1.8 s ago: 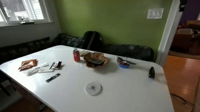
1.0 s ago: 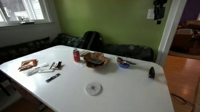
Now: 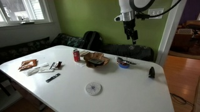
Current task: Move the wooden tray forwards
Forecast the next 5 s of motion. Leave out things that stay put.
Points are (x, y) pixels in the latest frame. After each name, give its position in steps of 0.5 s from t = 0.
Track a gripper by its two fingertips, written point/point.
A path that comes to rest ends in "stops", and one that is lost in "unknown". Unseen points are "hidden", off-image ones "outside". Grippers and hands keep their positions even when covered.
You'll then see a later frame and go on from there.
gripper: (129, 39)/(134, 44) (119, 39)/(124, 45) (115, 37)/(118, 45) (113, 54)/(117, 61) (109, 58)/(115, 64) (115, 53)/(118, 58) (118, 51)/(119, 56) (127, 48)/(126, 50) (120, 46)/(117, 45) (112, 53)/(108, 50) (112, 53)/(108, 50)

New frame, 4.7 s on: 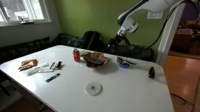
wooden tray: (96, 60) (96, 60) (96, 60) (96, 60) (96, 60) (96, 60) (95, 61) (95, 60) (94, 61) (92, 56) (97, 56)
silver calculator: (96, 62) (96, 62) (96, 62) (96, 62) (96, 62) (96, 62) (96, 62) (95, 62) (95, 62) (94, 59) (100, 58)
gripper: (112, 53)/(108, 50) (113, 54)/(109, 51) (113, 55)/(112, 52) (109, 58)/(107, 56) (106, 59)/(105, 58) (105, 60)/(105, 59) (105, 61)/(103, 60) (104, 61)/(103, 61) (102, 60)/(102, 59) (100, 57)/(100, 57) (108, 56)/(108, 55)

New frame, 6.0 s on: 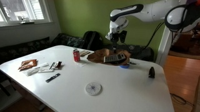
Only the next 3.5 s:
wooden tray: (109, 57) (111, 64) (113, 72) (115, 79) (114, 85) (111, 95) (111, 100) (113, 101)
silver calculator: (115, 58) (117, 65) (119, 72) (120, 78) (120, 83) (118, 92) (117, 98) (119, 99)
gripper: (115, 54)/(115, 54) (115, 58)/(115, 58) (111, 65)/(112, 65) (111, 69)/(112, 68) (111, 74)/(112, 74) (107, 80)/(107, 80) (106, 86)/(107, 85) (103, 80)/(108, 79)

